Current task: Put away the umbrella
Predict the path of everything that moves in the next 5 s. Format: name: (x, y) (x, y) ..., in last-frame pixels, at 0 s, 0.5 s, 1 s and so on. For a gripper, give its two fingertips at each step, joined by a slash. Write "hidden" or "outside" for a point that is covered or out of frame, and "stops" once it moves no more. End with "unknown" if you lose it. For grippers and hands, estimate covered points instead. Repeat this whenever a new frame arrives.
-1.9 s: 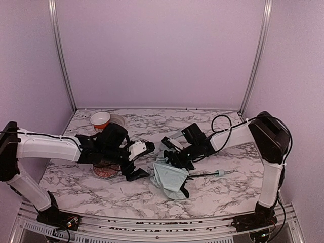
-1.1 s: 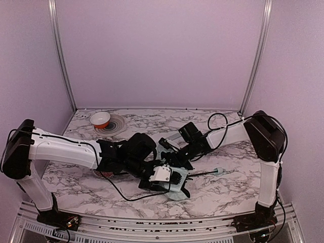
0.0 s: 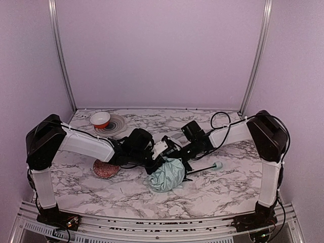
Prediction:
mint green folding umbrella: (172, 173) (171, 173) (169, 173) (167, 171) (167, 169) (168, 168) (169, 167) (169, 164) (169, 160) (170, 147) (168, 150)
robot's left gripper: (165, 164)/(165, 164) (161, 166)/(161, 166) (162, 163)/(162, 163) (158, 157)/(162, 162) (150, 133)/(156, 141) (150, 161)/(152, 173) (152, 171)/(152, 175) (149, 173)/(149, 175) (148, 165)/(150, 175) (143, 146)/(146, 161) (148, 144)/(151, 163)
robot's right gripper: (164, 165)/(168, 163) (176, 148)/(181, 145) (172, 168)/(173, 167) (169, 163)/(169, 163) (171, 165)/(171, 165) (171, 165)/(171, 165) (172, 160)/(176, 159) (185, 172)/(188, 167) (186, 182)/(186, 181) (189, 160)/(190, 159) (188, 159)/(188, 158)

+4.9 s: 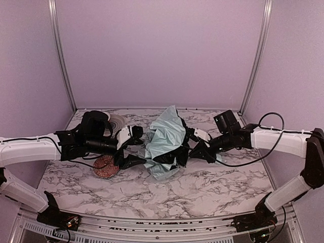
mint green folding umbrella: (170, 145) (162, 164) (158, 181) (159, 183) (159, 183) (160, 183) (161, 179) (161, 177) (160, 176) (161, 172) (165, 170)
robot's left gripper: (143, 144)/(146, 162) (157, 155)/(157, 156) (161, 158)/(161, 158) (159, 172)/(159, 172) (159, 172)/(159, 172) (159, 172)/(159, 172) (150, 160)/(157, 169) (133, 133)/(141, 142) (142, 159)/(144, 173) (150, 157)/(150, 157) (151, 165)/(151, 165)
robot's right gripper: (190, 156)/(190, 155) (182, 172)/(183, 171) (178, 191)/(178, 190) (179, 190)/(178, 179) (161, 174)/(163, 160) (153, 172)/(153, 172) (161, 163)/(161, 163) (161, 159)/(161, 159) (163, 156)/(163, 156) (163, 155)/(164, 155) (167, 155)/(167, 155)

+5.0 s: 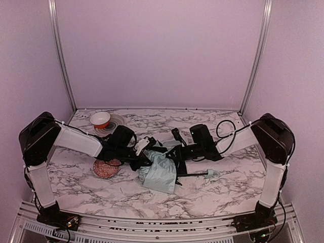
robot's left gripper: (151, 165)/(151, 165) (150, 151)/(156, 160) (155, 159)/(162, 167) (158, 163)/(158, 163) (158, 163)/(158, 163) (157, 160)/(157, 160) (155, 160)/(155, 160) (155, 168)/(155, 168) (155, 167)/(155, 167) (155, 167)/(155, 168) (149, 162)/(154, 167)
robot's right gripper: (167, 155)/(167, 155) (164, 159)/(164, 159) (164, 155)/(164, 155) (164, 149)/(168, 148) (179, 167)/(182, 159) (184, 176)/(184, 175) (184, 179)/(184, 178) (185, 182)/(183, 171) (162, 190)/(159, 166) (161, 185)/(159, 167) (161, 179)/(161, 173)

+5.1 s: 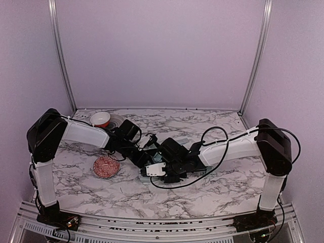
mint green folding umbrella: (167, 169) (169, 162) (166, 161) (166, 164) (180, 145) (187, 127) (176, 159) (169, 170) (165, 183) (165, 185) (165, 186)
robot's left gripper: (146, 159)/(153, 165) (141, 128)/(148, 136) (164, 151)/(168, 159) (160, 157)/(165, 161) (131, 126)/(141, 131) (125, 113)/(136, 120) (136, 143)/(144, 154) (138, 156)/(141, 169) (144, 174)/(142, 195) (150, 179)/(147, 198) (150, 187)/(149, 196)
robot's right gripper: (161, 179)/(161, 173) (166, 175)/(164, 168) (162, 162)/(160, 154) (163, 160)/(163, 152) (176, 146)/(176, 139) (185, 120)/(186, 114) (170, 171)/(171, 165) (159, 187)/(159, 182) (158, 195)/(158, 192) (157, 196)/(157, 194) (160, 193)/(160, 187)

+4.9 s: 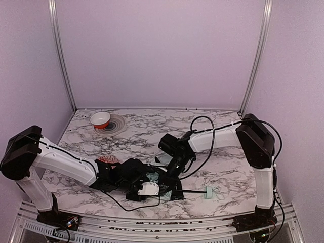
robot's left gripper: (150, 187)/(149, 196) (149, 190)/(149, 197) (150, 191)/(150, 196) (152, 192)/(152, 196) (152, 193)/(152, 196) (141, 160)/(145, 174) (145, 177)/(143, 197) (151, 178)/(148, 197) (153, 183)/(152, 190) stops
robot's right gripper: (158, 195)/(159, 190) (177, 167)/(181, 158) (173, 191)/(172, 173) (168, 201)/(164, 178) (167, 191)/(165, 180) (169, 195)/(167, 183) (168, 196)/(168, 188) (166, 196)/(165, 191) (167, 192)/(168, 183) (183, 171)/(187, 152) (177, 198)/(174, 173)

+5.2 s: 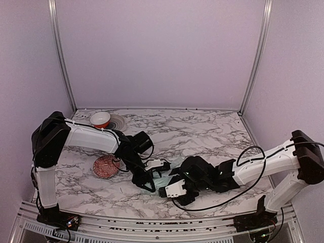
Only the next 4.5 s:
mint green folding umbrella: (170, 183) (169, 185) (170, 187) (171, 190) (170, 189) (171, 187) (168, 178) (158, 146) (157, 108) (157, 105)
robot's left gripper: (153, 188)/(153, 192) (151, 191)/(151, 194) (143, 178)/(145, 190) (146, 178)/(144, 197) (155, 181)/(152, 199) (156, 187)/(156, 193) (155, 182)/(155, 188) (143, 155)/(146, 158) (143, 118)/(146, 122) (141, 119)/(144, 123)
robot's right gripper: (176, 198)/(170, 175) (171, 191)/(168, 181) (172, 191)/(171, 185) (174, 197)/(173, 192) (170, 197)/(170, 194) (172, 196)/(171, 191) (176, 166)/(179, 154) (180, 148)/(186, 134) (168, 150)/(172, 134) (160, 156)/(161, 152)

